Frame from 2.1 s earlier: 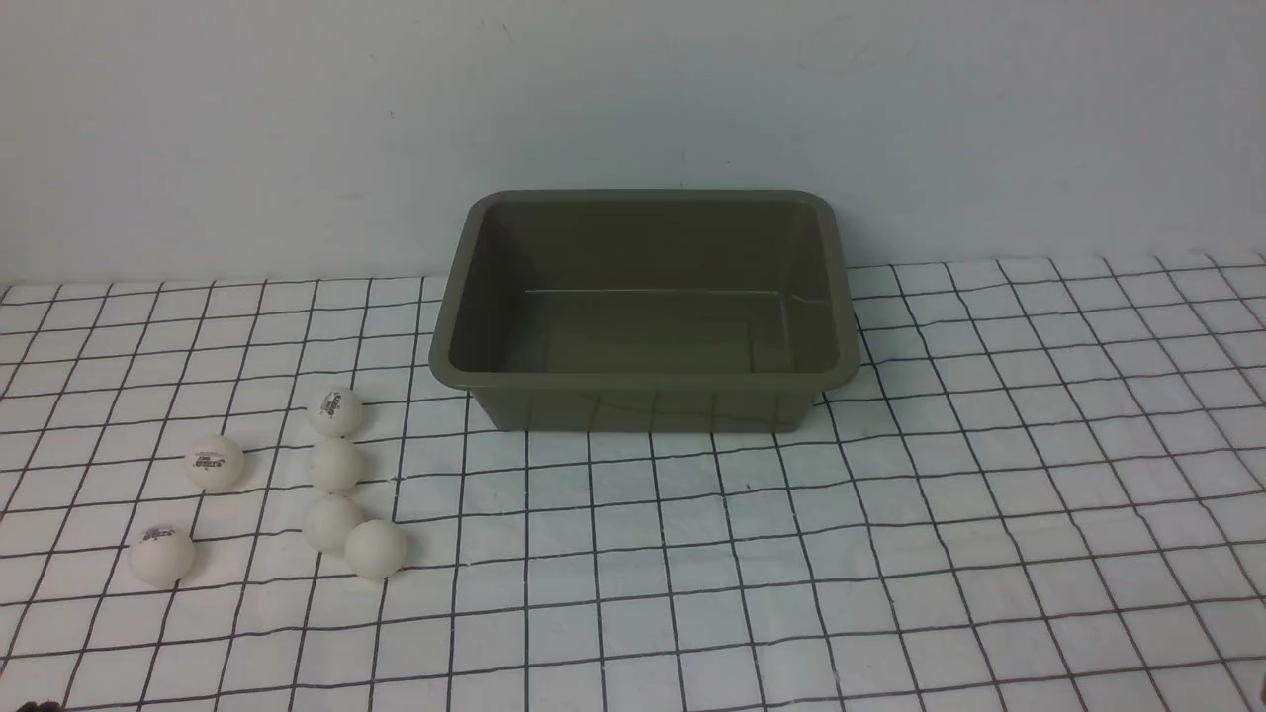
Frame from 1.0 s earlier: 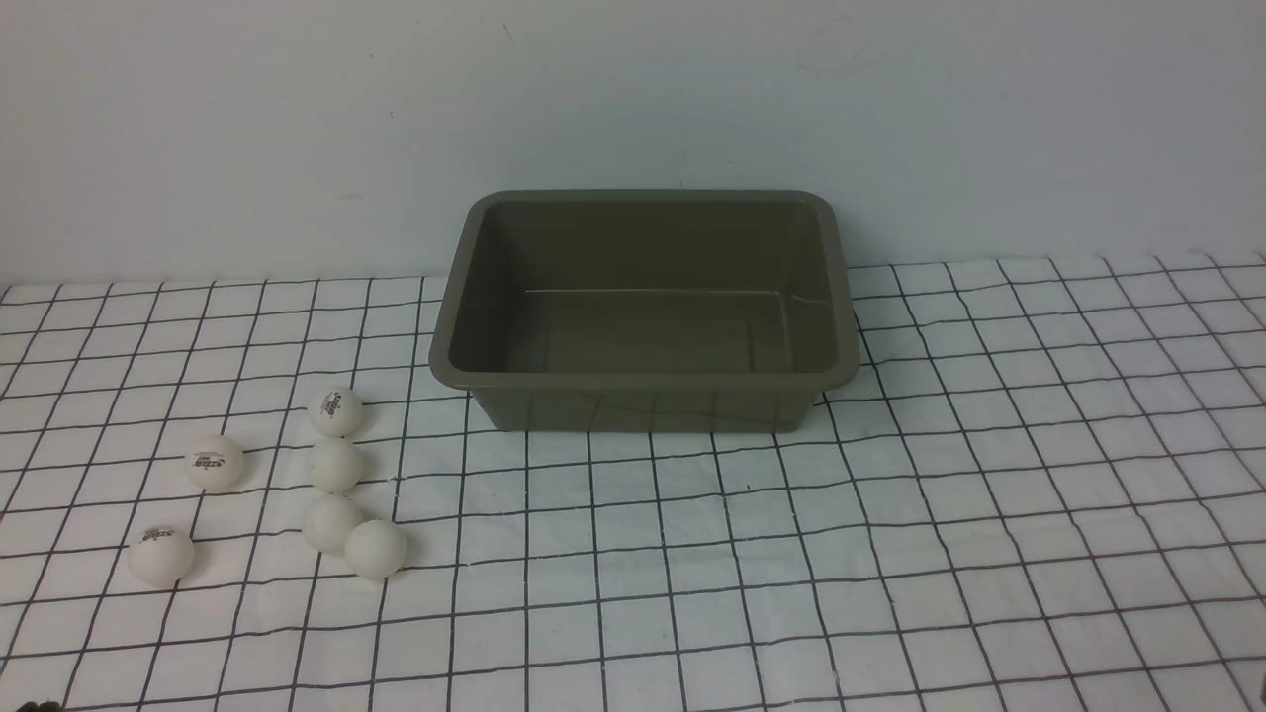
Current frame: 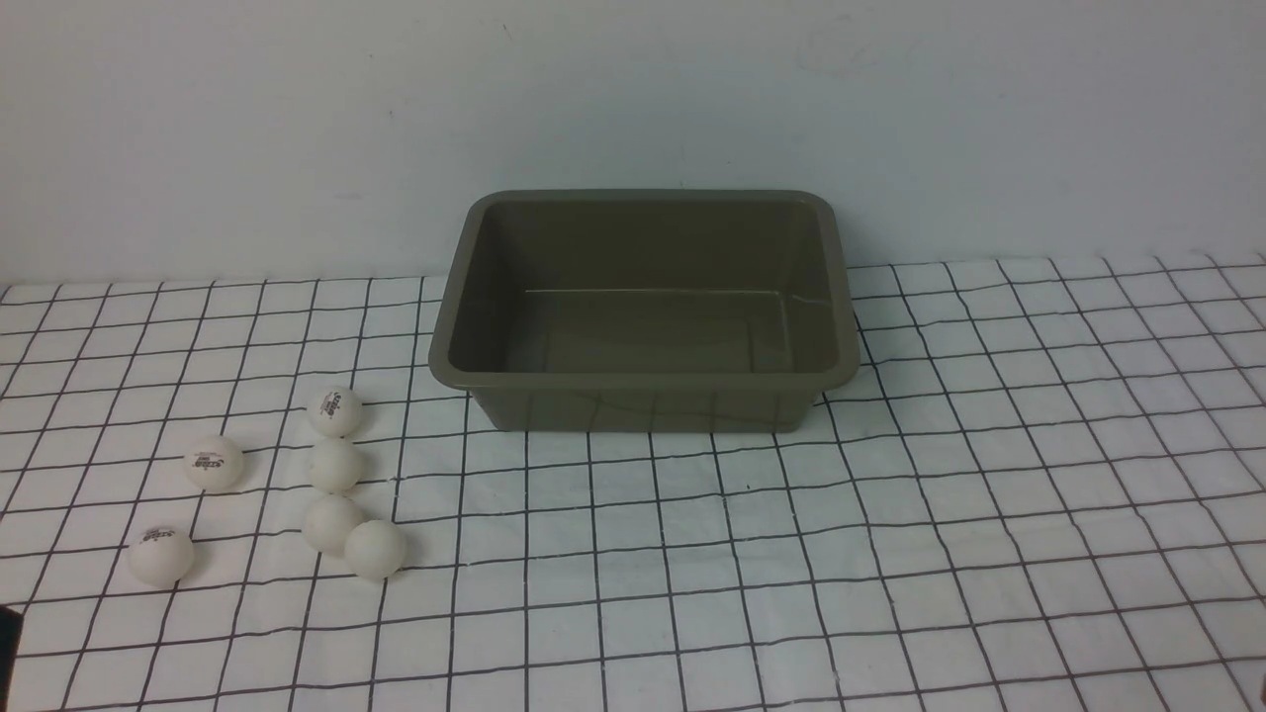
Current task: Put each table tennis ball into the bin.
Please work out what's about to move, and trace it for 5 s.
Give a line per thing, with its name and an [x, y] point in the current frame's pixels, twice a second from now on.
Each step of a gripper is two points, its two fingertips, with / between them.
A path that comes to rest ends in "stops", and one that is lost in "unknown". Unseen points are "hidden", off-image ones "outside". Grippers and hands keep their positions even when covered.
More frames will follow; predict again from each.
white table tennis ball: [160, 556] [160, 556] [160, 556] [160, 556] [160, 556] [160, 556] [160, 556] [160, 556] [160, 556] [140, 574] hidden
robot's left gripper: outside outside outside [52, 507]/[76, 510] [87, 491]/[179, 506] [102, 477]/[191, 491] [79, 530]/[168, 539] [120, 562]/[203, 565] [150, 568]/[204, 570] [127, 508]/[185, 506] [411, 268]/[459, 276]

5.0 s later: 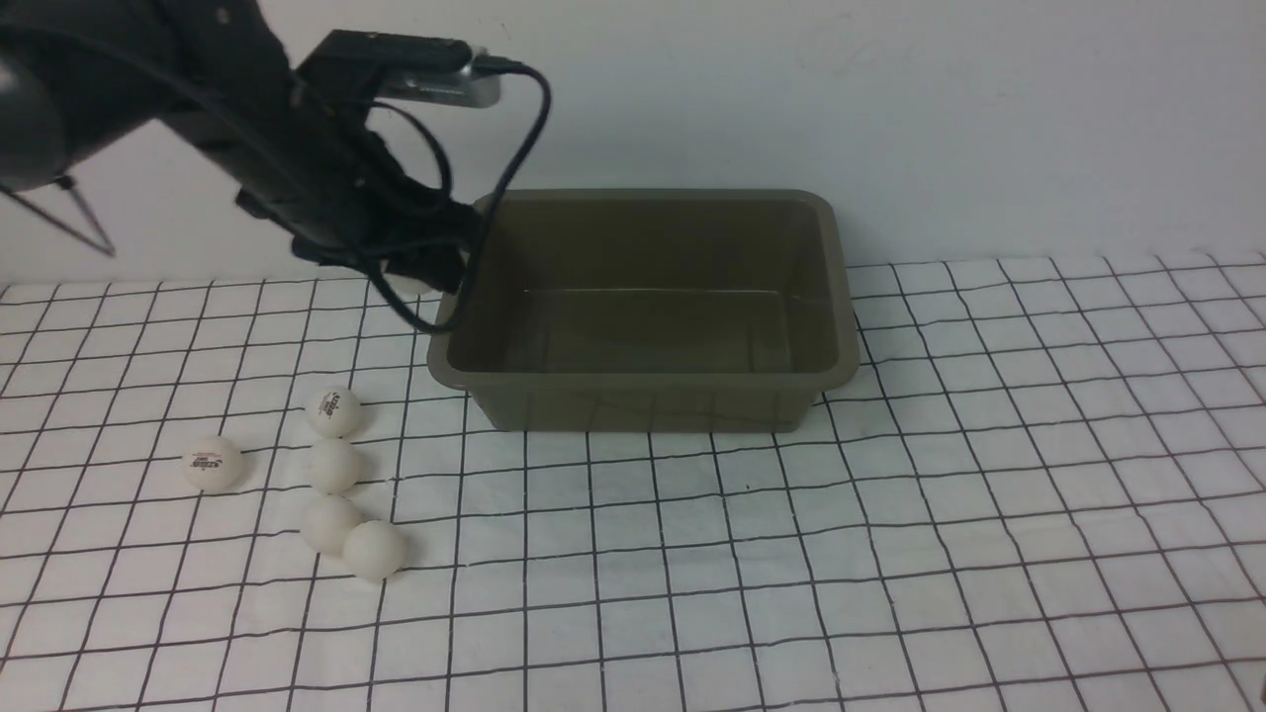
white table tennis ball: hidden [520, 320] [593, 362] [657, 357] [701, 344] [725, 332] [713, 333] [701, 334] [686, 334] [670, 334] [663, 333]
robot's left gripper: [411, 268]/[459, 276] [523, 288]/[564, 301] [533, 254]/[591, 273] [190, 179]/[269, 194] [166, 403]/[240, 410] [169, 424]/[241, 433] [186, 454]/[254, 464] [205, 482]/[252, 489] [135, 408]/[188, 417] [306, 260]/[357, 269] [516, 302]/[559, 318]

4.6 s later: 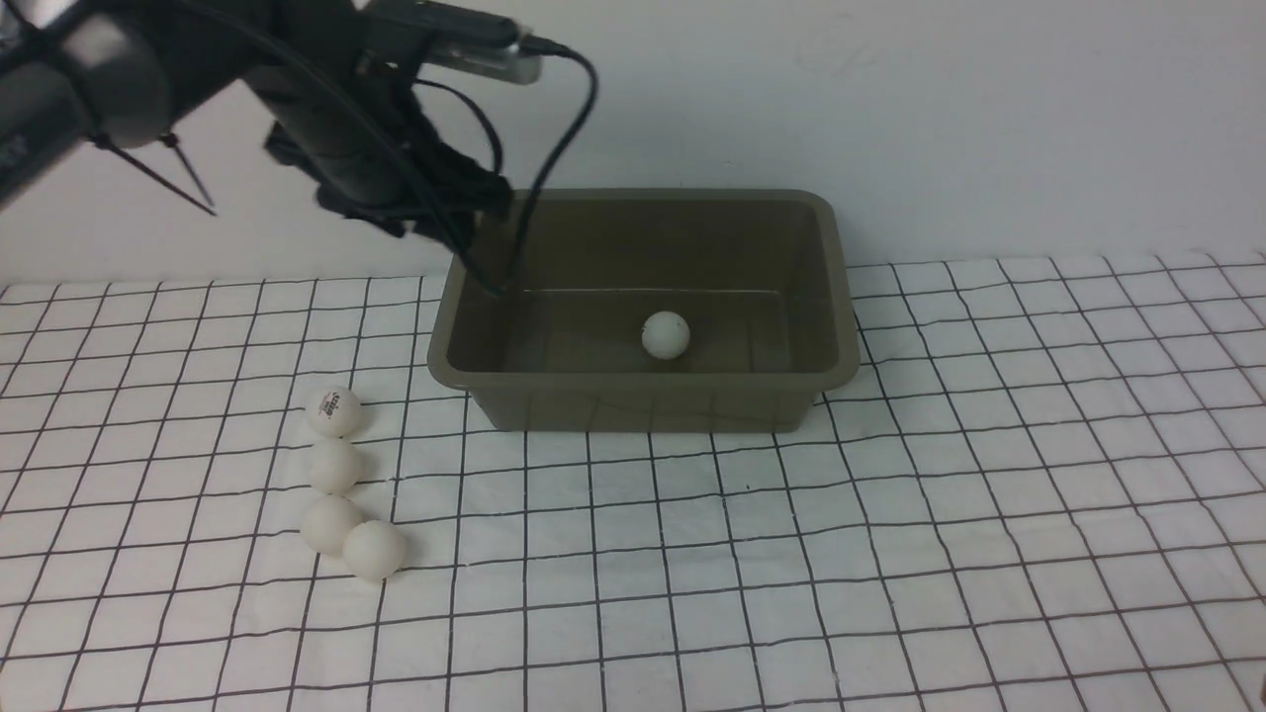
white table tennis ball: hidden hidden hidden [596, 347] [622, 349] [637, 360] [651, 369] stops
white table tennis ball: [334, 411] [334, 411] [334, 411] [334, 411] [334, 411] [334, 411] [332, 409] [296, 379] [273, 349] [427, 332] [570, 317]
robot's left gripper: [402, 230]/[451, 242] [518, 306]/[563, 322] [506, 285]/[567, 309] [331, 180]/[402, 216] [264, 317]/[335, 334] [312, 358]/[376, 374] [316, 393]/[377, 410] [330, 413]/[374, 425] [251, 338]/[298, 356] [452, 227]/[499, 245] [567, 308]/[608, 331]

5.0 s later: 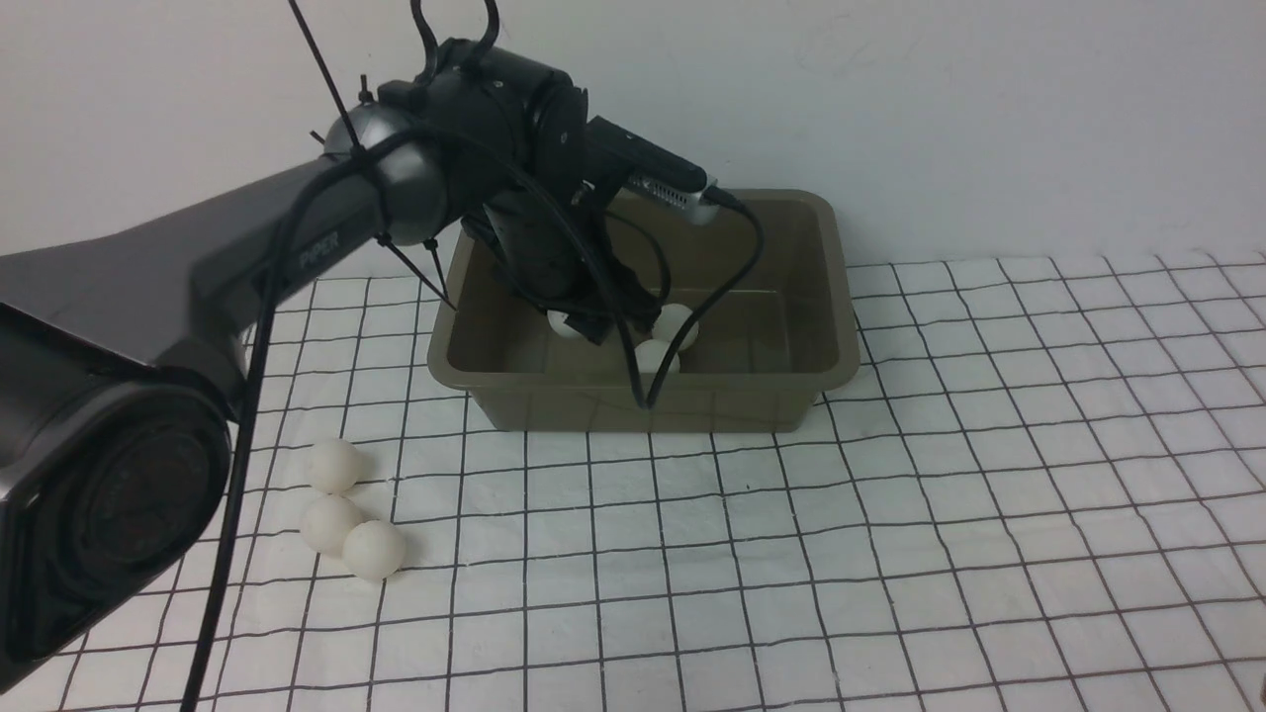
white table tennis ball: [655, 362] [655, 362] [655, 362] [655, 362] [655, 362] [655, 362] [655, 362] [655, 362] [655, 362] [660, 362] [682, 361]
white table tennis ball: [570, 316] [582, 329] [594, 341] [603, 350] [605, 355] [602, 361] [600, 362] [599, 362] [599, 362] [602, 356] [618, 328]
white table tennis ball: [334, 465] [334, 465] [334, 465] [334, 465] [334, 465] [334, 465] [334, 465] [334, 465] hidden [547, 333] [518, 390]
robot's left gripper: [566, 308]/[607, 331] [564, 293]/[618, 318] [268, 182]/[341, 192] [252, 414]/[322, 413] [284, 449]/[349, 447] [307, 467]/[369, 467] [321, 469]/[381, 468] [321, 432]/[368, 432] [507, 206]/[556, 213] [556, 326]/[608, 338] [462, 200]/[527, 223]

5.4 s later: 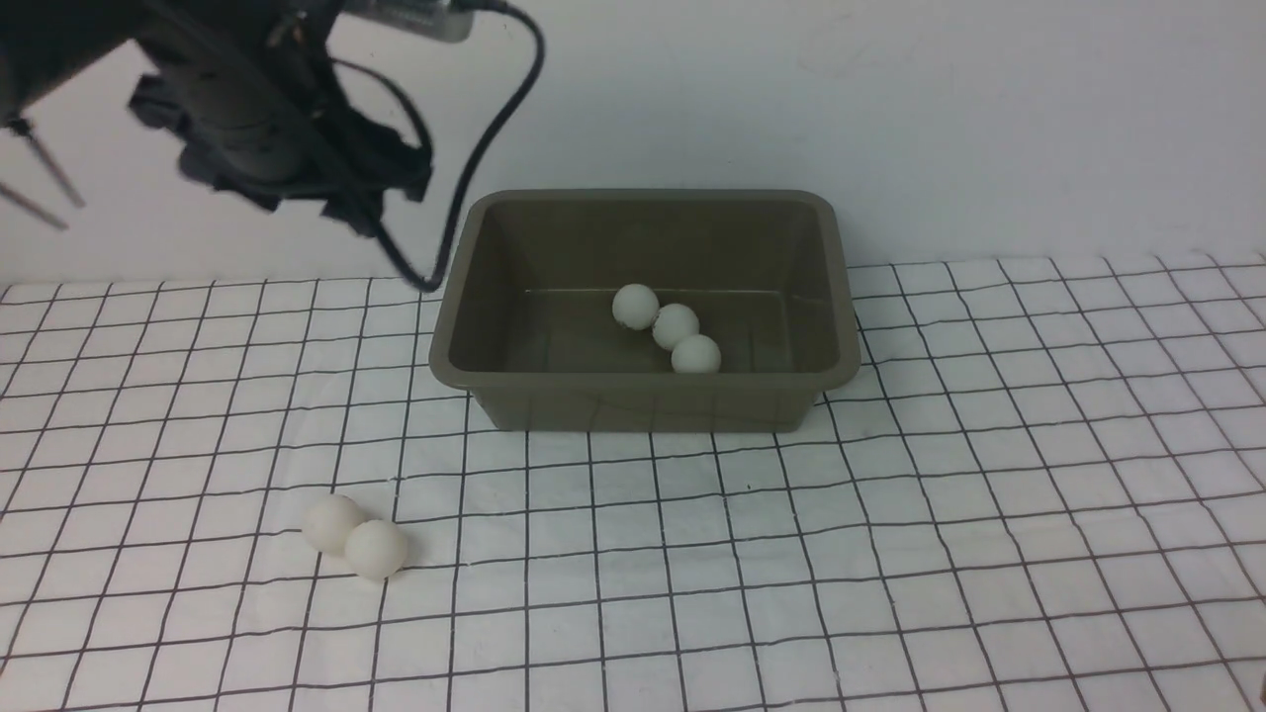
white table tennis ball: [696, 358] [693, 359] [694, 361] [683, 367] [652, 366] [631, 360] [629, 358] [629, 358] [631, 360] [647, 355] [652, 353]
white table tennis ball: [635, 305] [655, 298] [676, 295] [704, 295] [709, 295] [692, 295] [686, 295] [685, 295] [690, 295] stops
white table tennis ball: hidden hidden [586, 386] [595, 386] [594, 387] [594, 388] [594, 388] [594, 388] [594, 388] hidden [678, 386]
white table tennis ball: [330, 522] [330, 522] [330, 522] [330, 522] [330, 522] [330, 524] [343, 389] [382, 262] [510, 306] hidden hidden
white table tennis ball: [376, 548] [376, 548] [376, 548] [376, 548] [376, 548] [372, 566] [353, 551] [335, 537] [316, 531] stops
robot's left gripper: [240, 293]/[322, 310] [290, 476]/[366, 477] [273, 509]/[346, 503] [285, 499]/[356, 491] [298, 517]/[355, 512] [317, 528]/[377, 524] [338, 474]/[387, 470] [383, 227]/[435, 229] [525, 309]/[571, 317] [504, 270]/[575, 287] [237, 305]/[330, 337]

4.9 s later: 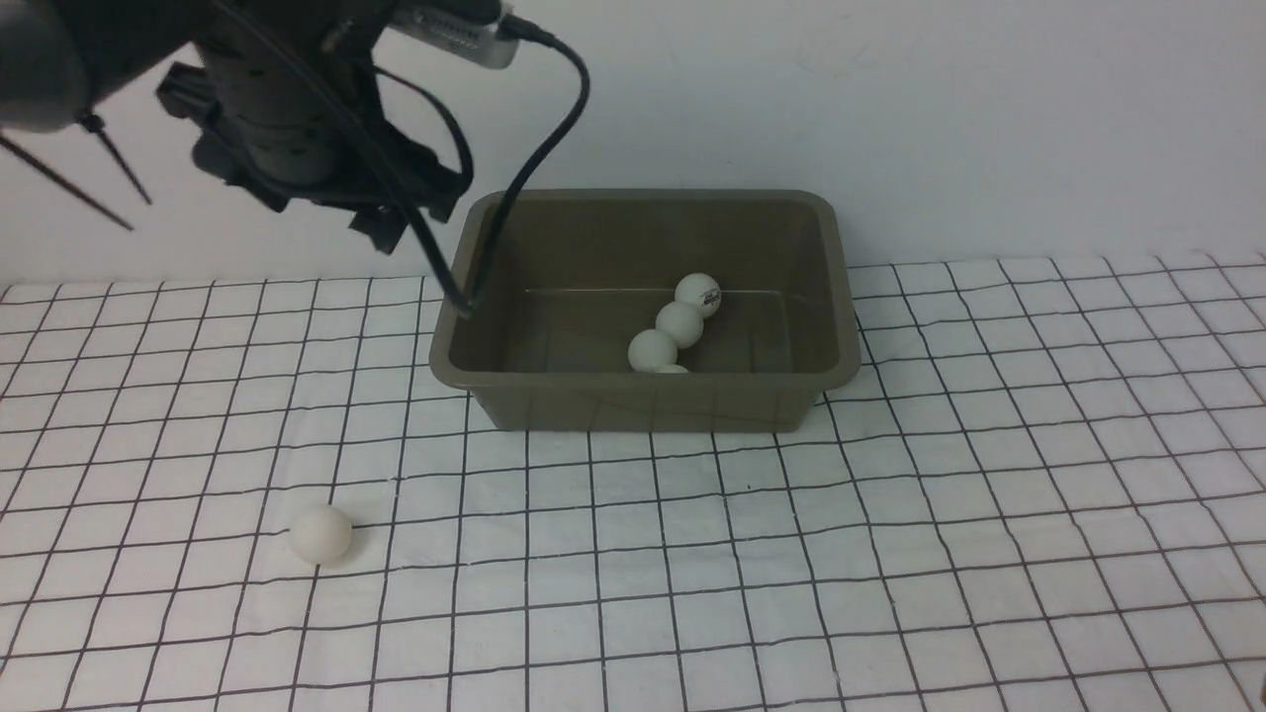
white table tennis ball: [671, 386] [708, 388] [714, 388] [703, 388] [691, 388] stops
white table tennis ball: [320, 534] [320, 534] [320, 534] [317, 480] [314, 426] [362, 372] [486, 318] [531, 295] [532, 286] stops
robot's left gripper: [270, 231]/[362, 266] [228, 485]/[305, 488] [289, 501]/[354, 499] [300, 525]/[363, 523] [311, 542]/[360, 540] [350, 242]/[402, 244] [535, 297]/[577, 305] [539, 265]/[590, 275] outside outside [58, 190]/[58, 190]

